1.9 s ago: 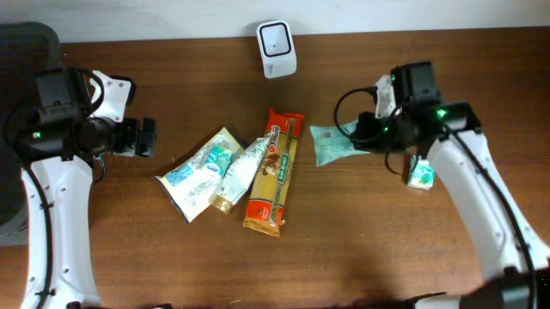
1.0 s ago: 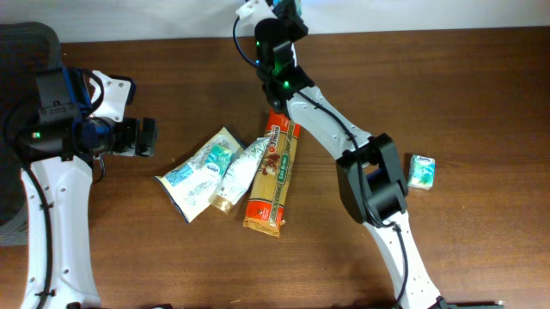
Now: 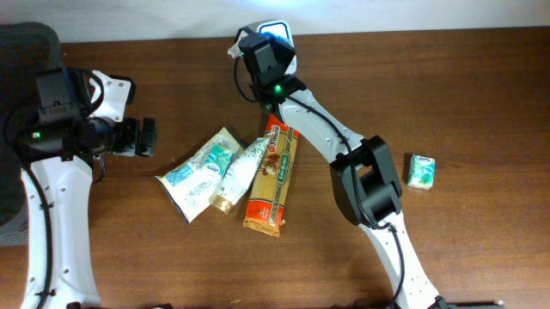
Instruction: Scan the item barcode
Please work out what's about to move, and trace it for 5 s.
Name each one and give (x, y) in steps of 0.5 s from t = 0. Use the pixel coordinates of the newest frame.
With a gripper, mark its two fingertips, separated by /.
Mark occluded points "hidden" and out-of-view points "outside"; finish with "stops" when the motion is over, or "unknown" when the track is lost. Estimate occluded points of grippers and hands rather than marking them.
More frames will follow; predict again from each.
teal wipes packet: hidden (381, 129) (396, 161) stops
orange spaghetti pack: (274, 173) (274, 173) (274, 173) (274, 173) (274, 173) (318, 175) (353, 177) (303, 196) stops
right gripper: (270, 39)/(280, 39) (383, 117)/(386, 124) (411, 153)/(416, 159) (352, 137)/(362, 158) (283, 144)/(280, 172) (312, 161)/(324, 170) (335, 173)/(359, 167) (271, 208)/(298, 199) (316, 157)/(338, 161) (318, 153)/(314, 174) (299, 163)/(292, 187)

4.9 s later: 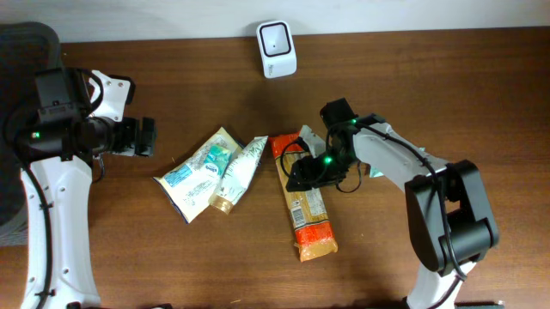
teal wipes packet: (396, 161) (396, 161) (396, 161) (396, 161) (396, 161) (396, 161) (398, 161) (409, 161) (420, 161) (431, 160) (440, 159)
orange spaghetti pack: (303, 196) (303, 196) (299, 199) (296, 163) (293, 100) (278, 52) (268, 30) (313, 83) (358, 135) (395, 177) (396, 179)
small teal tissue pack: hidden hidden (424, 174) (424, 174) (424, 174) (424, 174) (425, 175) (432, 177) (439, 179) (446, 182) (456, 184)
right gripper: (297, 163)/(290, 188) (307, 161)/(303, 185) (305, 170)/(298, 189) (299, 143)/(294, 161) (294, 91)/(294, 111) (277, 48)/(281, 66) (267, 27)/(271, 41) (311, 66)/(313, 84) (355, 106)/(356, 126) (367, 137)/(366, 160) (249, 135)/(247, 157)

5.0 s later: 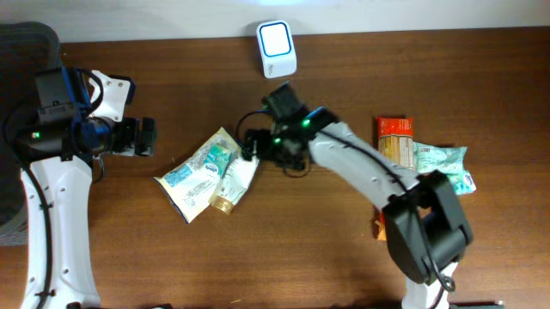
white tube with gold cap: (240, 175) (253, 178) (266, 182) (279, 183) (288, 172) (297, 162) (332, 169) (332, 169) (330, 172) (331, 173) (325, 173)
right gripper: (249, 135)/(247, 157) (256, 152)/(258, 171) (263, 168)/(269, 186) (270, 178)/(280, 193) (277, 156)/(286, 169) (283, 135)/(293, 146) (301, 157)/(320, 154) (290, 133)/(323, 127) (297, 167)/(324, 161) (295, 160)/(321, 154) (313, 146)/(339, 144)

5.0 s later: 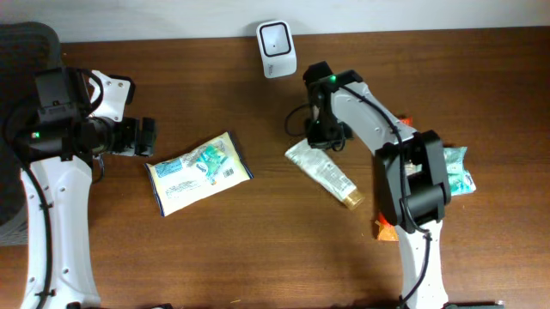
white tube with gold cap: (325, 173) (319, 191) (315, 193) (293, 162) (291, 161) (301, 161) (301, 161) (296, 162) (298, 121) (300, 80) (302, 39)
right gripper: (313, 146)/(339, 144) (274, 206)/(295, 194) (335, 197)/(362, 201) (304, 148)/(306, 168) (265, 146)/(264, 170) (281, 158)/(280, 183) (302, 142)/(301, 164) (302, 159)/(297, 170) (299, 117)/(299, 128) (295, 76)/(301, 87) (291, 34)/(302, 45)

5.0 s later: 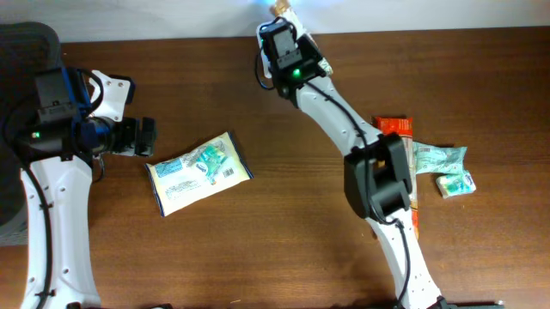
white tube with gold cap: (302, 39) (309, 65) (315, 91) (368, 170) (376, 181) stops
right gripper: (291, 34)/(302, 45) (299, 62)/(312, 71) (306, 90)/(321, 96) (356, 166)/(374, 165) (337, 142)/(347, 154) (308, 103)/(307, 130) (227, 126)/(226, 150) (205, 142)/(210, 162) (206, 144)/(213, 163) (210, 143)/(217, 163) (211, 140)/(224, 156)

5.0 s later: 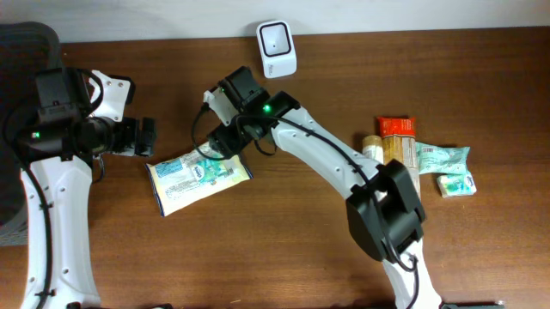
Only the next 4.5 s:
small teal tissue pack: (209, 167) (210, 166) (209, 169) (225, 170) (264, 166) (280, 165) (279, 168) (274, 144) (289, 113) (285, 48)
right gripper: (211, 140)/(224, 156) (208, 155)/(221, 168) (210, 159)/(221, 171) (230, 158)/(237, 171) (277, 151)/(275, 167) (290, 151)/(291, 166) (287, 157)/(291, 169) (287, 139)/(288, 147) (303, 113)/(304, 120) (293, 51)/(297, 56)

